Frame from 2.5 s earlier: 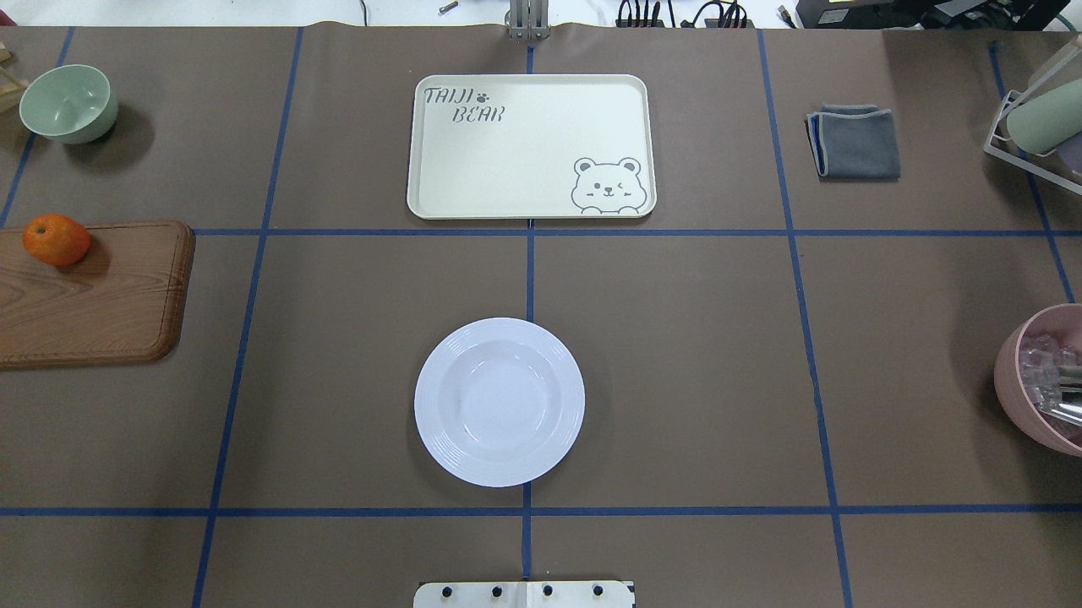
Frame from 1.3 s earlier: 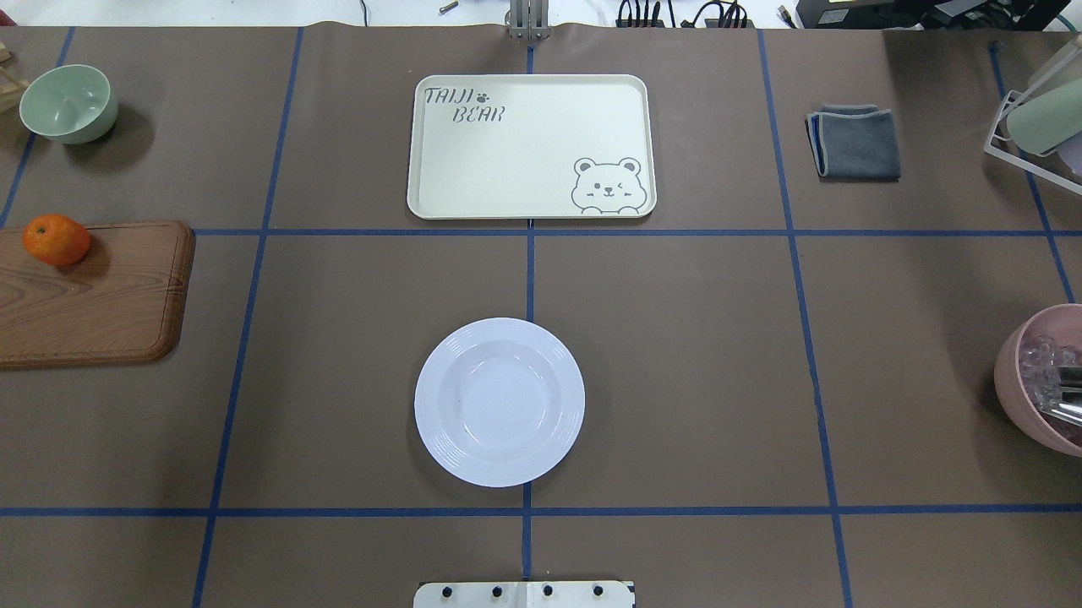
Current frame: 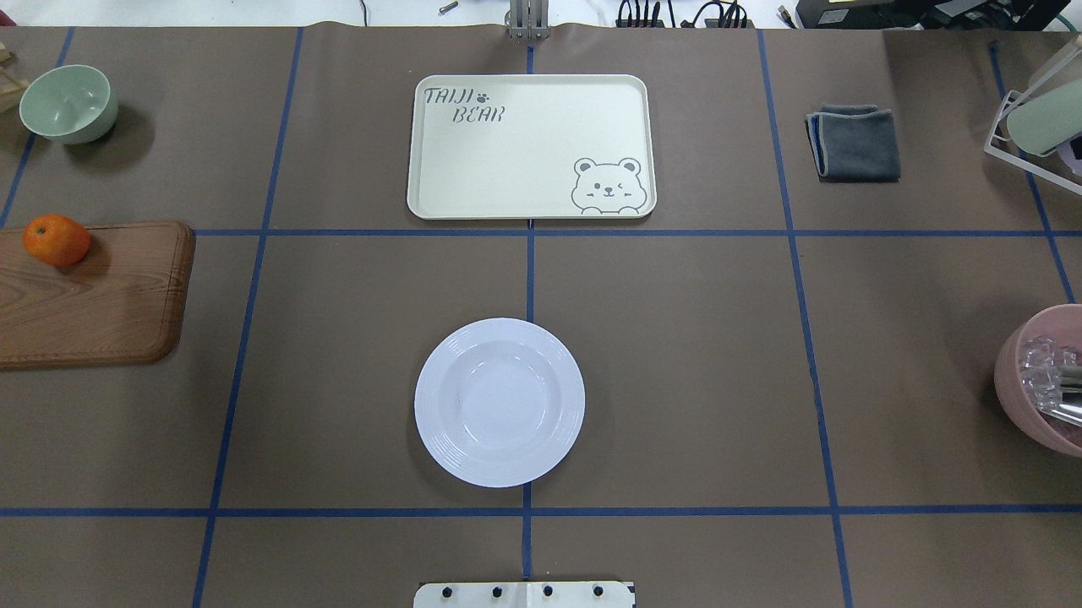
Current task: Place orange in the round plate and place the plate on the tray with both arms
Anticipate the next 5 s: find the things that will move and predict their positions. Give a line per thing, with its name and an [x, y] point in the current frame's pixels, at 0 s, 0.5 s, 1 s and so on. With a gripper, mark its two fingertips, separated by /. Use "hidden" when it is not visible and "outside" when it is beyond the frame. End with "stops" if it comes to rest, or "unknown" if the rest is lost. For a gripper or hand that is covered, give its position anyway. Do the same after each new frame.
orange: [56, 240] [56, 241] [56, 242] [59, 242] [61, 243] [64, 243] [221, 258] [370, 301] [470, 356] [505, 389] [510, 406]
robot's left gripper: outside outside/[44, 204] [15, 208]/[68, 228] [24, 219]/[77, 239] [38, 231]/[80, 248] [62, 223]/[104, 238] [190, 241]/[239, 248] [371, 305]/[425, 305] [463, 366]/[515, 364] [479, 387]/[530, 386] [474, 392]/[541, 392]
robot's right gripper: outside [1014, 175]/outside [1009, 179]/[1078, 169] [1009, 182]/[1078, 171] [1012, 186]/[1080, 176] [1012, 189]/[1080, 179] [1002, 187]/[1070, 180] [939, 190]/[1008, 191] [900, 197]/[969, 198] stops

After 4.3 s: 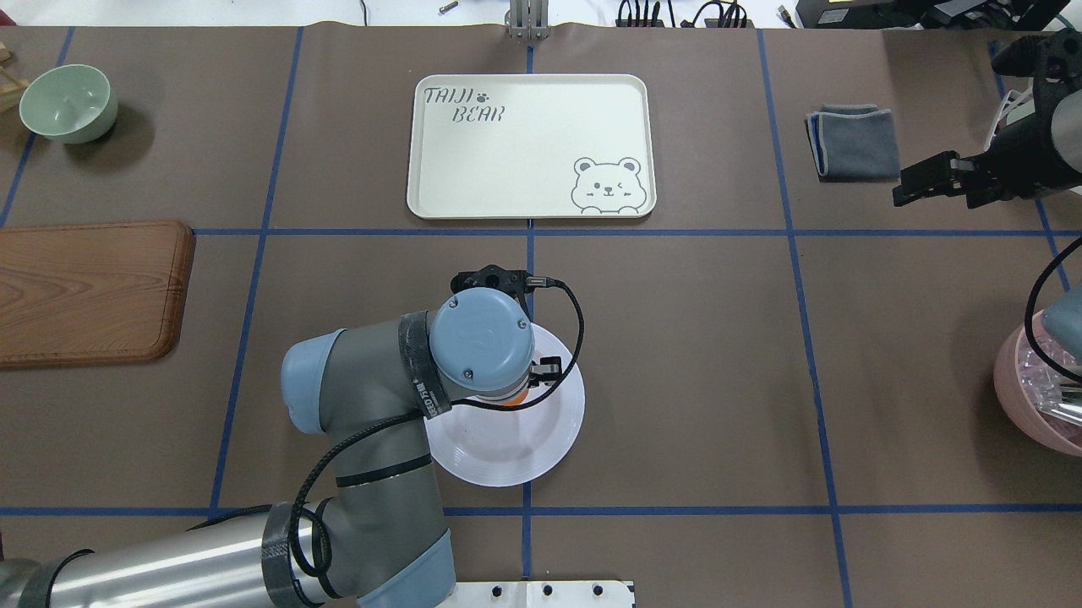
orange: [504, 383] [509, 400] stops
robot's left gripper: [478, 381]/[529, 380] [472, 394]/[539, 394] [440, 342]/[513, 345] [256, 202]/[331, 221] outside/[42, 144] outside outside outside outside outside outside
robot's right gripper: [897, 199]/[966, 200] [895, 199]/[964, 200] [887, 197]/[955, 198] [815, 194]/[883, 210] [739, 241]/[806, 268] [671, 286]/[732, 323] [612, 295]/[667, 339] [573, 319]/[617, 362] [557, 370]/[598, 407] [561, 386]/[602, 419] [562, 394]/[599, 422]

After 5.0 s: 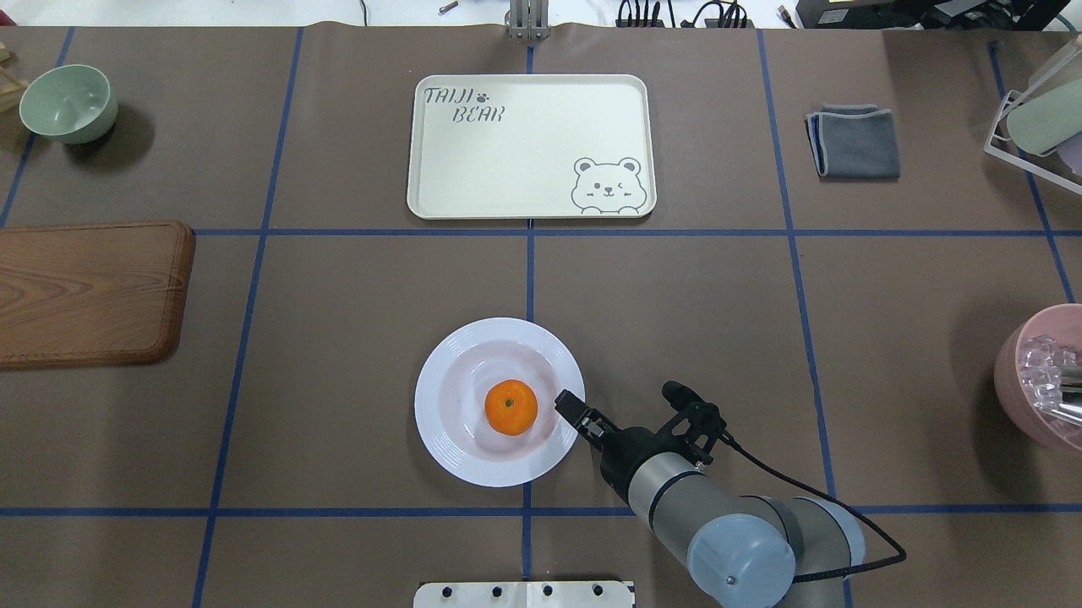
orange: [511, 407] [510, 406] [506, 401] [487, 372] [480, 344] [467, 233] [493, 138] [504, 123] [512, 122] [520, 122] [522, 122]
white round plate: [499, 402] [498, 401] [495, 395] [492, 380] [495, 359] [486, 250] [511, 152] [518, 136] stops
robot's right gripper: [562, 394]/[599, 423] [557, 405]/[580, 423] [563, 409]/[571, 414] [558, 379]/[562, 382] [557, 342]/[560, 344] [552, 254]/[554, 256] [575, 156]/[576, 159] [573, 131]/[573, 134] [569, 134]/[570, 138] [566, 148]/[595, 177] [652, 165]/[717, 175]

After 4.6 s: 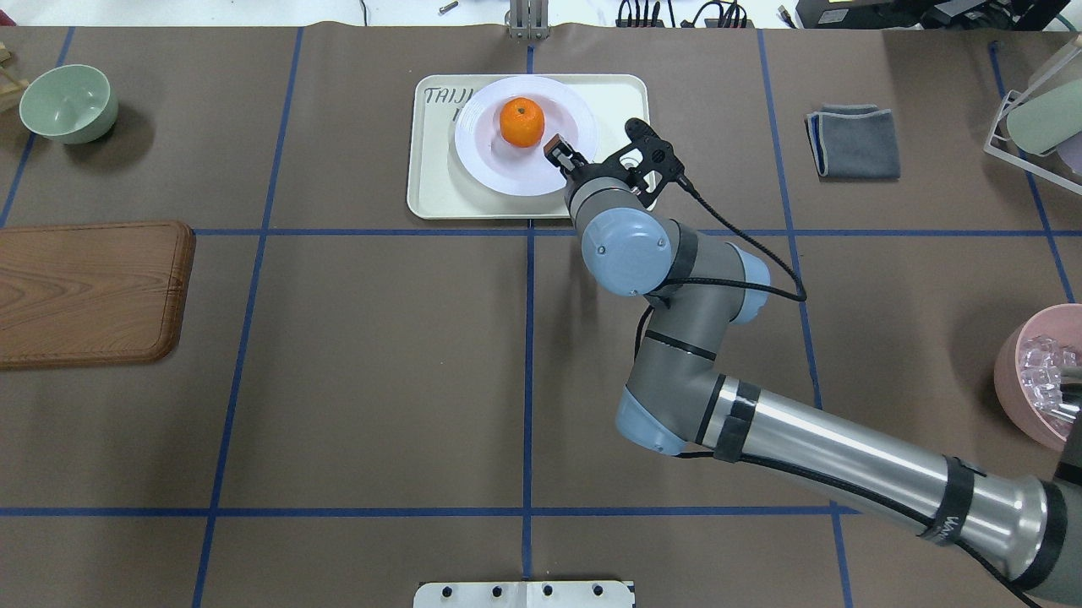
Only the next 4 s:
robot's right gripper: [573, 160]/[616, 190] [694, 156]/[764, 159] [951, 152]/[1029, 134] outside outside outside outside outside outside

